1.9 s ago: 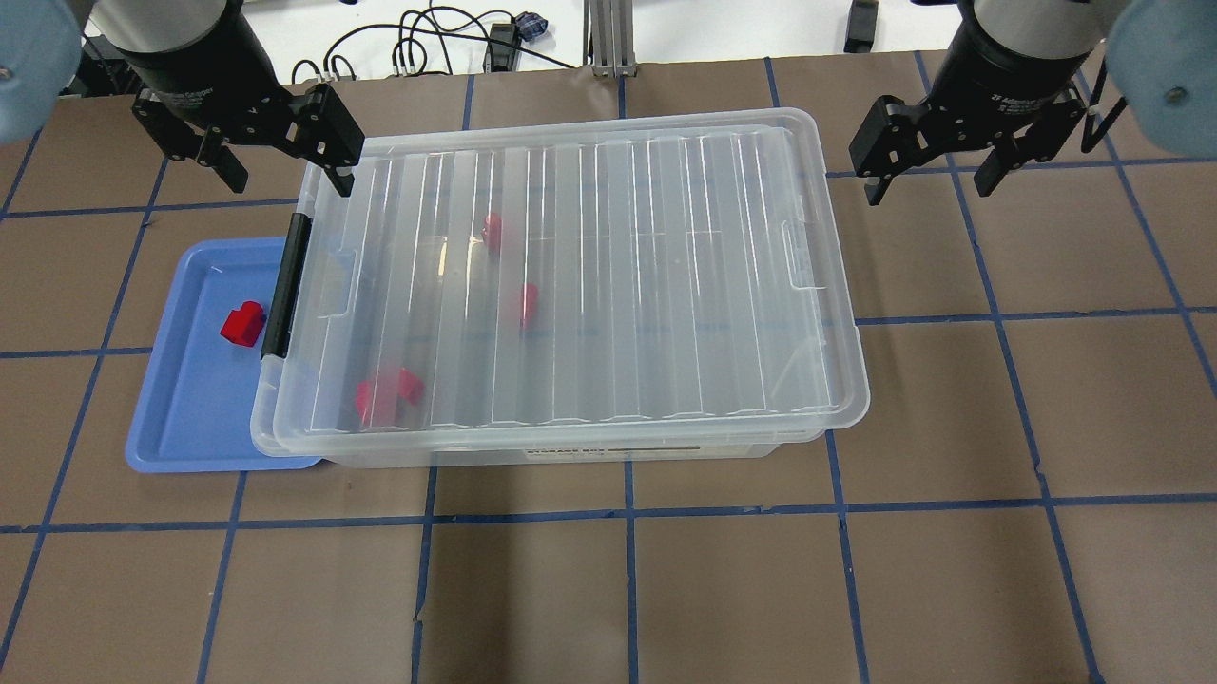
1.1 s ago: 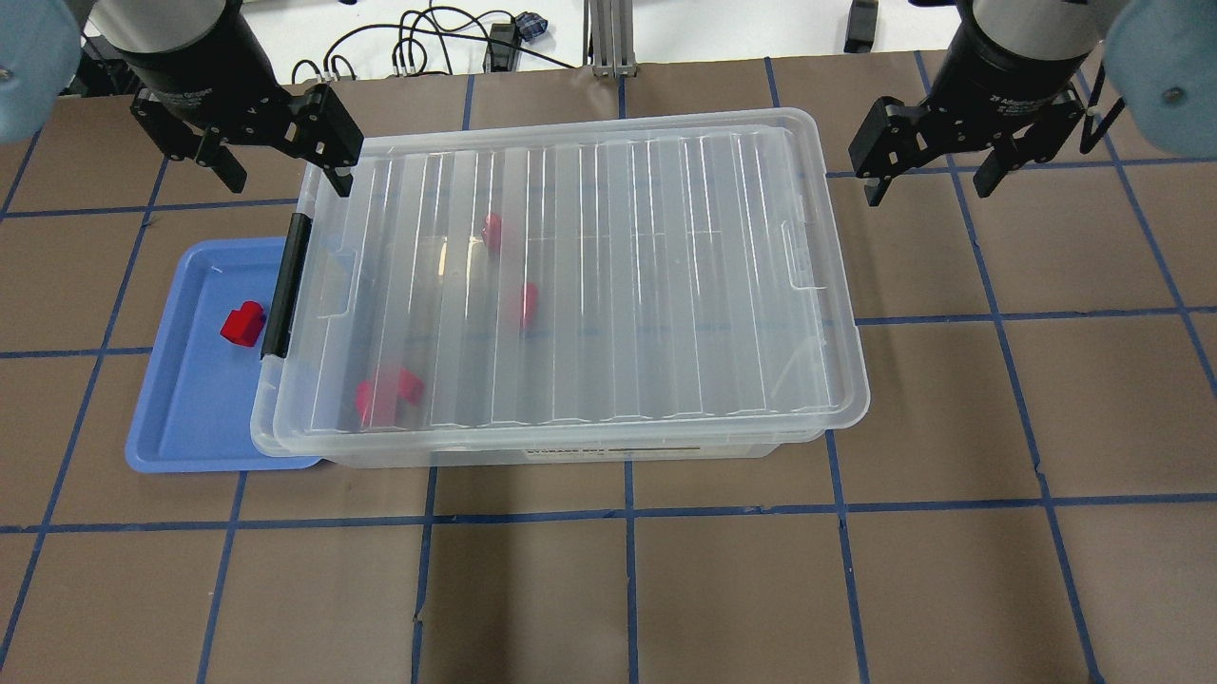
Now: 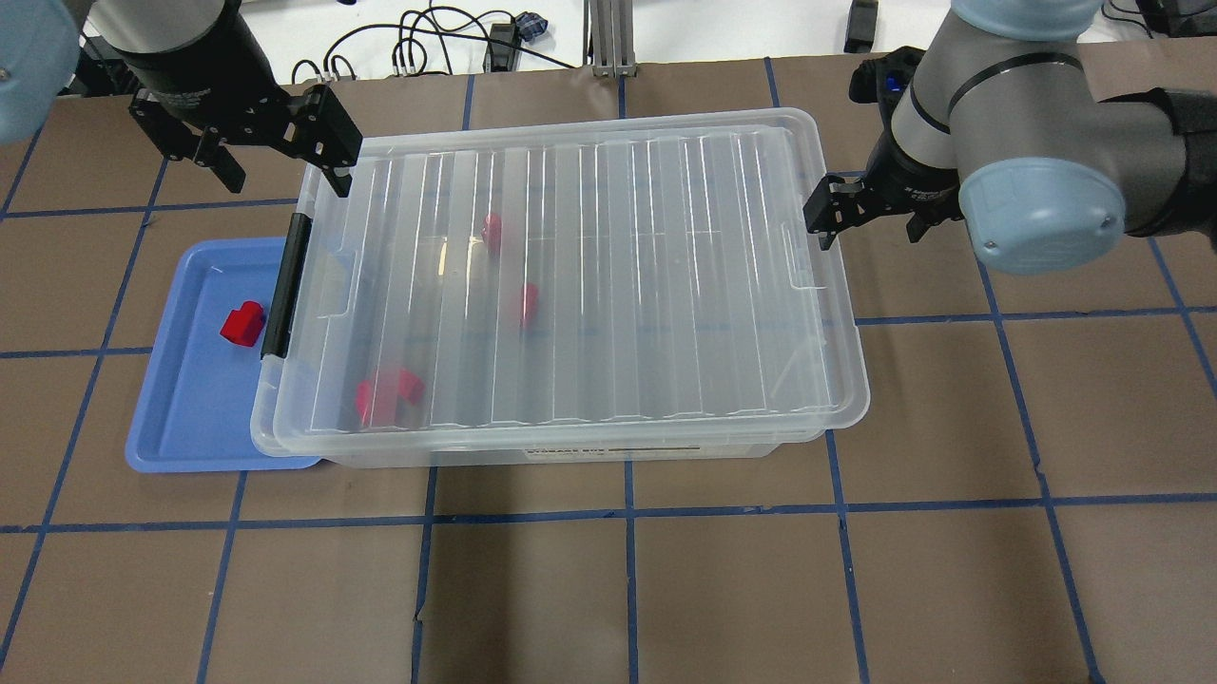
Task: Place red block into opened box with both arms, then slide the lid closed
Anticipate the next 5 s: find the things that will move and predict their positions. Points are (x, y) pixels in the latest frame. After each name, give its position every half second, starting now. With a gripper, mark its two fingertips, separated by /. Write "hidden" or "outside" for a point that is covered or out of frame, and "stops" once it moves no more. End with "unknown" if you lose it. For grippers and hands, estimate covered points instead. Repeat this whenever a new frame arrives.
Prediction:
clear plastic lid: (563, 277) (568, 277) (613, 276) (681, 272) (731, 270) (747, 270) stops
robot's left gripper: (245, 184)/(342, 188) (244, 184)/(342, 188) (245, 184)/(343, 188) (244, 185)/(342, 188) (244, 185)/(342, 188) (239, 184)/(337, 187) (159, 191)/(251, 198) (172, 235)/(239, 248) (187, 284)/(241, 301) (211, 302)/(262, 319) (225, 313)/(260, 324)
robot's right gripper: (823, 238)/(903, 232) (818, 233)/(896, 227) (860, 232)/(943, 221) (943, 227)/(1033, 214) (998, 230)/(1091, 218) (996, 208)/(1092, 196) (917, 159)/(1021, 146) (857, 186)/(961, 180) stops

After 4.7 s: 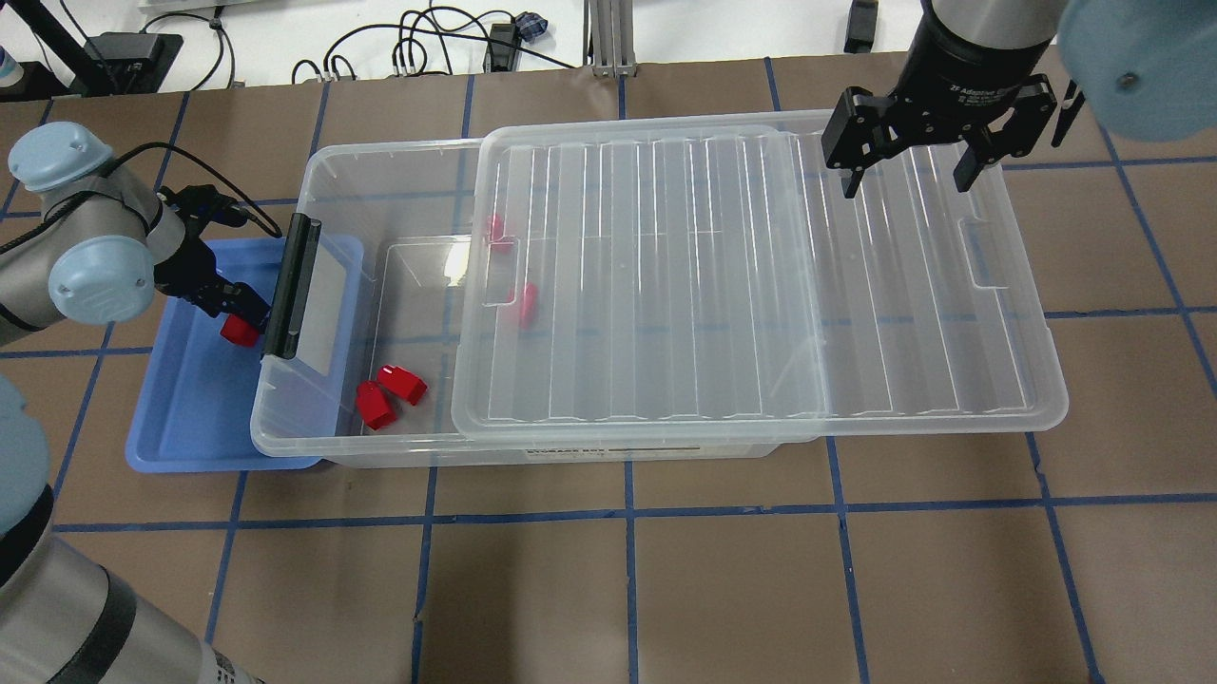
red block: (243, 323) (229, 284) (215, 246) (221, 210) (330, 210) (381, 244) (400, 266) (416, 287) (428, 302) stops
robot's left gripper: (217, 308)/(265, 324) (232, 315)/(253, 321) (210, 275)/(231, 281) (211, 195)/(236, 200) (327, 201)/(355, 203) (373, 239)/(400, 240) (390, 262)/(415, 262) (403, 289)/(428, 290) (367, 256)/(428, 256) (326, 185)/(407, 186) (268, 151)/(366, 154)
robot's right gripper: (850, 189)/(953, 184) (851, 188)/(954, 184) (851, 189)/(954, 184) (852, 189)/(955, 184) (855, 189)/(958, 183) (856, 189)/(959, 183) (862, 187)/(965, 182) (960, 174)/(1063, 171) (1085, 204)/(1183, 196) (1055, 257)/(1143, 249) (1010, 262)/(1093, 254)

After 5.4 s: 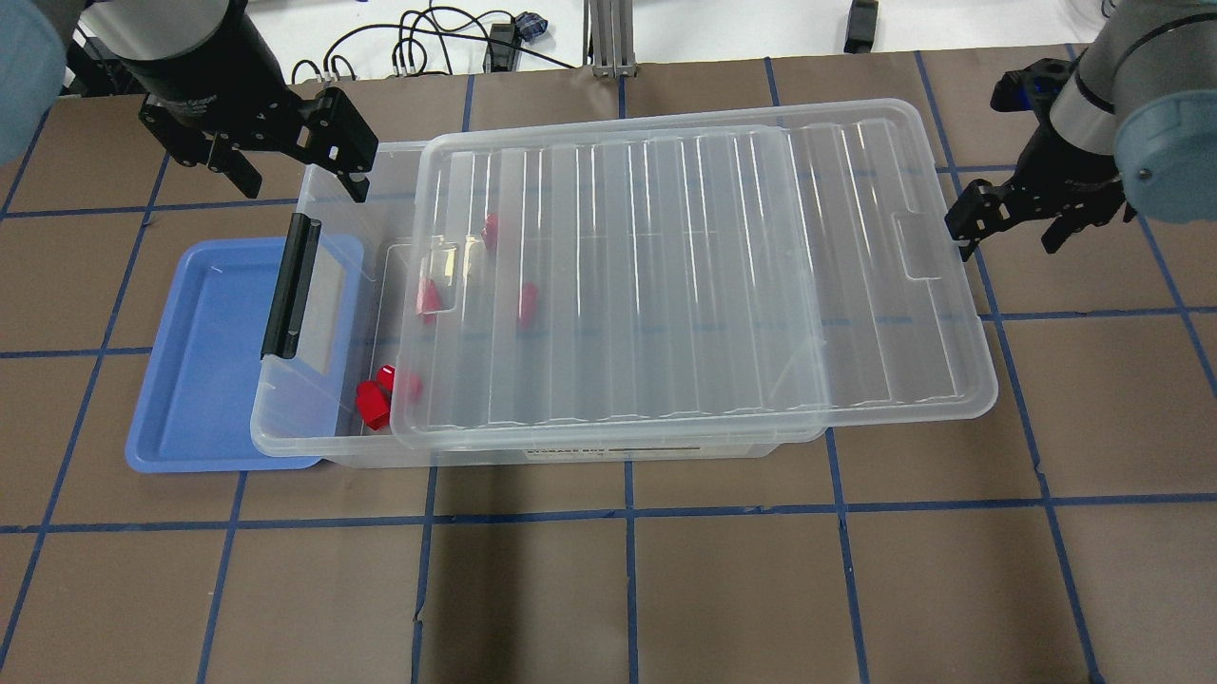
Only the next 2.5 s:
clear plastic lid: (683, 270) (612, 274) (561, 277) stops
robot's right gripper: (947, 250)/(1028, 244) (855, 247)/(936, 240) (846, 233)/(928, 226) (861, 164)/(959, 155) (829, 186)/(933, 186) (830, 193)/(934, 194)

